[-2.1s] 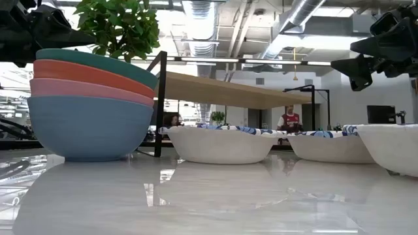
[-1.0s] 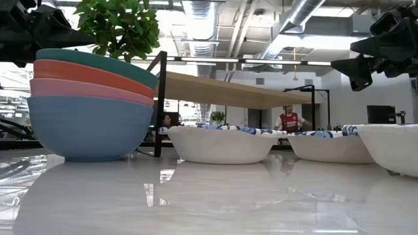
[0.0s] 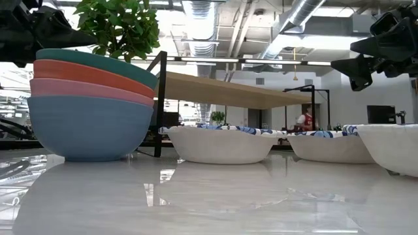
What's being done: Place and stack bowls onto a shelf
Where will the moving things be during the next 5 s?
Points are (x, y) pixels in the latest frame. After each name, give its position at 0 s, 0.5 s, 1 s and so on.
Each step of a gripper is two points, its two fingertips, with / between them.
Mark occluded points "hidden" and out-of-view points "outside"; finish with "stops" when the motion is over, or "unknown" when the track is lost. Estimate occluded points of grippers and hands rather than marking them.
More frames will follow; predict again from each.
teal bowl: (96, 84) (96, 84) (96, 84) (96, 84) (96, 84) (96, 84) (96, 84) (96, 84) (96, 84) (108, 59) (127, 19)
robot's left gripper: (106, 60)/(96, 43) (110, 46)/(106, 26) outside (98, 67)/(104, 46) (111, 56)/(116, 40) (103, 61)/(108, 46) (93, 64)/(99, 48) (88, 82)/(96, 73) (87, 89)/(93, 81) (91, 85)/(91, 84) (118, 39)/(118, 38)
robot's right gripper: (346, 65)/(328, 80) (346, 65)/(328, 80) (346, 65)/(328, 80) (347, 65)/(328, 80) (347, 65)/(328, 80) (347, 19)/(331, 50) outside (343, 3)/(333, 31) (340, 17)/(333, 44) (340, 19)/(333, 46) (339, 27)/(334, 53)

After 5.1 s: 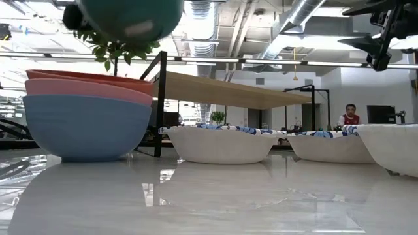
teal bowl: (131, 10) (180, 0) (218, 29) (227, 61) (231, 62) (235, 63) (239, 64) (239, 64) (238, 64) (235, 65) (234, 65)
robot's left gripper: (125, 25)/(125, 25) (170, 9)/(170, 9) (197, 43)/(197, 43) (204, 69)/(204, 69) (206, 66)/(206, 66) (208, 65)/(217, 59) (203, 51)/(213, 44) (194, 14)/(203, 2) outside outside (88, 45)/(91, 41)
robot's right gripper: (339, 28)/(334, 54) (339, 29)/(334, 54) (340, 34)/(335, 59) (340, 35)/(335, 60) (339, 34)/(335, 59) (337, 33)/(333, 57) (302, 35)/(303, 54) (273, 31)/(273, 31) (264, 68)/(264, 68) (256, 73)/(256, 73) (259, 69)/(259, 71)

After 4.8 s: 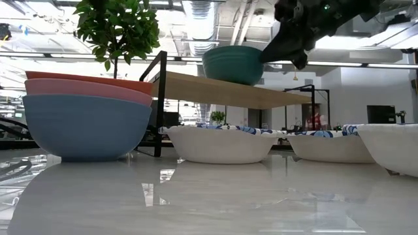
orange bowl: (89, 104) (89, 104) (89, 104) (91, 70) (129, 23) hidden hidden (227, 26) (228, 39) (229, 51) (230, 59)
pink bowl: (88, 112) (88, 112) (88, 112) (70, 110) (78, 111) stops
blue bowl: (88, 127) (88, 127) (88, 127) (69, 126) (77, 126) stops
robot's left gripper: (102, 16)/(108, 7) (86, 82)/(87, 79) (83, 90)/(83, 88) (95, 69)/(96, 69) (146, 2)/(146, 2) outside (194, 20)/(194, 20) (201, 39)/(201, 39) (202, 45)/(202, 45) (201, 46)/(203, 45) (204, 45)/(214, 37)
robot's right gripper: (257, 69)/(258, 71) (259, 69)/(259, 72) (259, 69)/(259, 72) (259, 69)/(259, 72) (259, 69)/(259, 72) (262, 74)/(262, 76) (263, 76)/(264, 78) (264, 78)/(264, 80) stops

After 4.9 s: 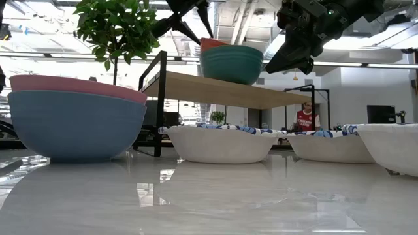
orange bowl: (230, 59) (231, 59) (231, 59) (231, 59) (238, 57) stops
pink bowl: (78, 111) (78, 111) (78, 111) (78, 111) (78, 111) (78, 111) (78, 111) (78, 111) (78, 111) (76, 110) (105, 60)
blue bowl: (77, 126) (77, 126) (77, 126) (77, 126) (77, 126) (77, 126) (77, 126) (77, 126) (77, 126) (75, 125) (85, 125)
robot's left gripper: (203, 45)/(212, 38) (204, 44)/(215, 36) (216, 30)/(226, 20) (207, 42)/(215, 36) (205, 54)/(214, 49) (203, 12)/outside (125, 26)/(126, 18) (95, 87)/(94, 83) (89, 102)/(90, 97) (86, 105)/(86, 104) (102, 73)/(102, 73)

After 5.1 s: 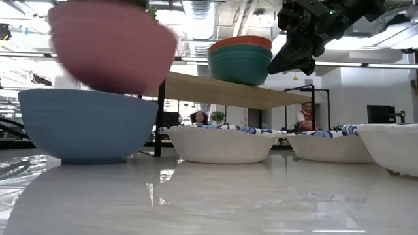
pink bowl: (112, 48) (191, 0) (213, 0) (231, 14) (236, 21) (239, 30) (235, 46) stops
robot's left gripper: (109, 60)/(109, 60) outside (193, 3)/(193, 3) (203, 25)/(203, 25) (209, 34)/(209, 34) (210, 34)/(210, 34) (207, 36)/(214, 31) (203, 34)/(213, 26) (216, 28)/(217, 27) (213, 42)/(213, 42) (214, 6)/(214, 5)

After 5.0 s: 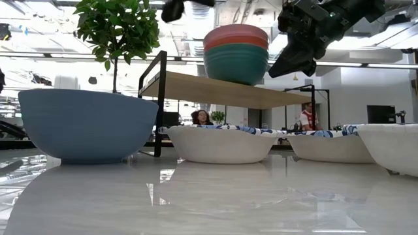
blue bowl: (88, 125) (88, 125) (88, 125) (92, 116) (114, 72) (135, 27) (178, 0) (206, 1) (227, 9) (231, 12) (233, 37)
robot's left gripper: (214, 6)/(214, 5) (131, 8)/outside (83, 76)/(94, 68) (60, 134)/(75, 130) (63, 132)/(64, 132) (94, 74)/(94, 74) outside (193, 15)/(193, 15) (210, 29)/(210, 29) (211, 31)/(211, 31) (207, 34)/(215, 26)

